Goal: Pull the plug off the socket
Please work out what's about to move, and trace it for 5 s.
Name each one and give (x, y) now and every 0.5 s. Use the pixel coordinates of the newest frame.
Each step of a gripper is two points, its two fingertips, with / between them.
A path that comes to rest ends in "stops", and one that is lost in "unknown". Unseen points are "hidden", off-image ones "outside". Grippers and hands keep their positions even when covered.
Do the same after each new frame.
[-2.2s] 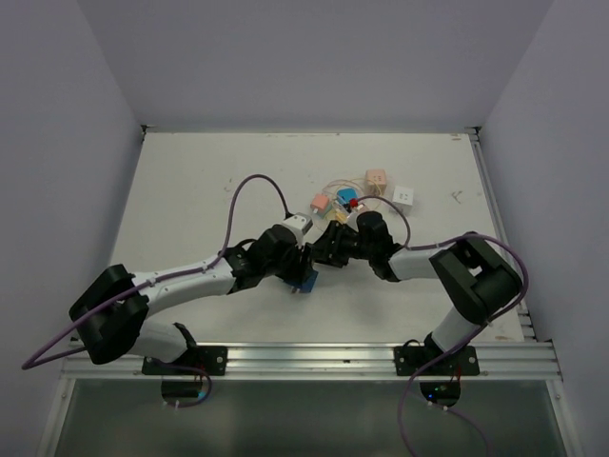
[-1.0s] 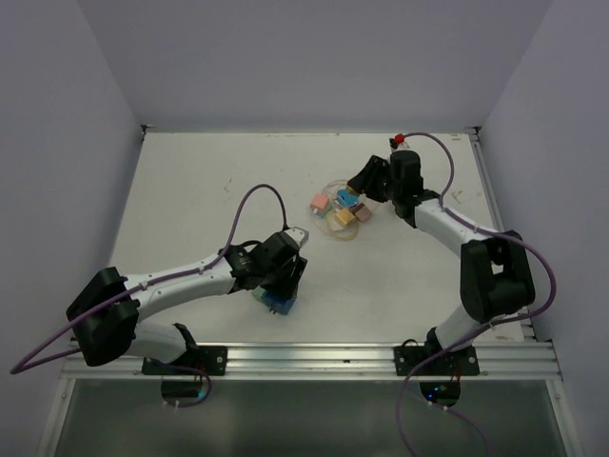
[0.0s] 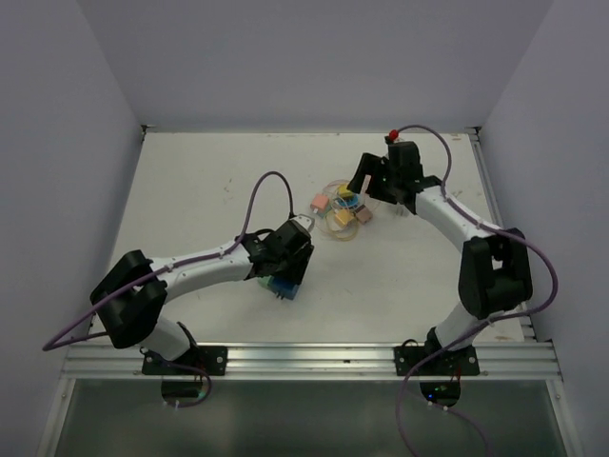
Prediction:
blue cube socket: (285, 285) (291, 278) (297, 271) (297, 271) (297, 271) (297, 271) (297, 273) (313, 280) (319, 266) (320, 264) (320, 260)
green plug: (265, 279) (271, 275) (277, 270) (277, 270) (277, 270) (277, 270) (277, 269) (295, 270) (305, 252) (308, 246) (309, 242)
robot's left gripper: (282, 268)/(300, 275) (289, 260)/(308, 266) (290, 241)/(322, 249) (221, 211)/(256, 209) (195, 239)/(229, 236) (190, 241)/(225, 238) (192, 241)/(226, 238) (226, 243)/(255, 238) (277, 251)/(296, 246) (301, 251)/(311, 248) (305, 246)/(311, 244)
robot's right gripper: (349, 187)/(373, 194) (360, 214)/(384, 218) (342, 240)/(367, 238) (313, 262)/(337, 247) (302, 275)/(314, 248) (300, 285)/(308, 258) (299, 280)/(305, 261) (315, 289)/(325, 271) (317, 279)/(332, 266) stops

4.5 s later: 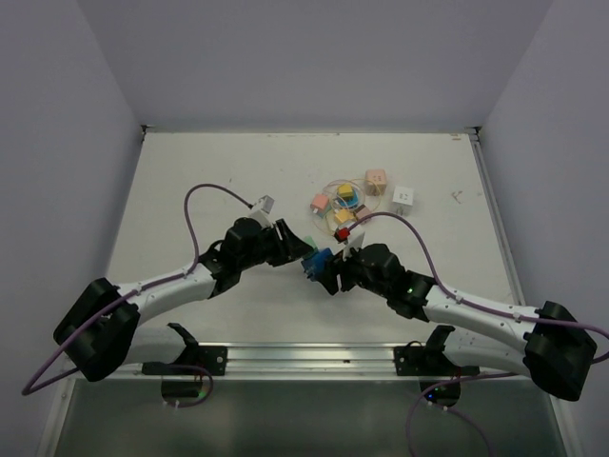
blue cube socket: (320, 264) (320, 260) (322, 266) (329, 287) (361, 266) (373, 266) hidden hidden (428, 211) stops
green plug: (308, 246) (309, 242) (298, 217) (270, 158) (322, 179) (339, 204) (331, 216) (321, 228) stops
salmon pink plug: (320, 202) (320, 202) (320, 202) (320, 202) (320, 202) hidden hidden (301, 201) stops
robot's left gripper: (302, 250)/(311, 248) (305, 246)/(311, 244) (303, 224)/(309, 223) (264, 158)/(269, 154) (322, 180)/(327, 179) (333, 205)/(347, 202) (314, 190)/(338, 188) (240, 178)/(273, 177) (187, 215)/(224, 211) stops
robot's right gripper: (316, 275)/(331, 263) (316, 274)/(332, 263) (315, 262)/(331, 251) (327, 295)/(342, 283) (356, 274)/(376, 268) (367, 273)/(388, 269) (393, 256)/(415, 258) (423, 227)/(443, 237) (422, 210)/(440, 219) (418, 205)/(440, 214) (422, 193)/(452, 206)

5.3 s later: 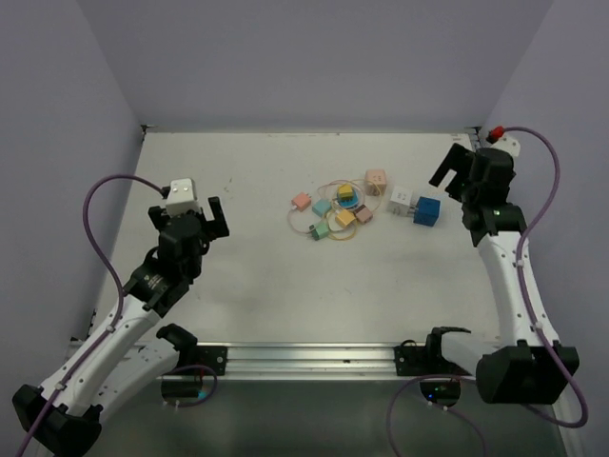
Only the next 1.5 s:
robot's left gripper: (180, 215)/(217, 209) (155, 220)/(193, 208) (126, 236)/(160, 217) (128, 239)/(163, 220)
robot's right gripper: (440, 172)/(474, 188) (497, 171)/(542, 191) (475, 218)/(518, 232) (465, 232)/(506, 245)

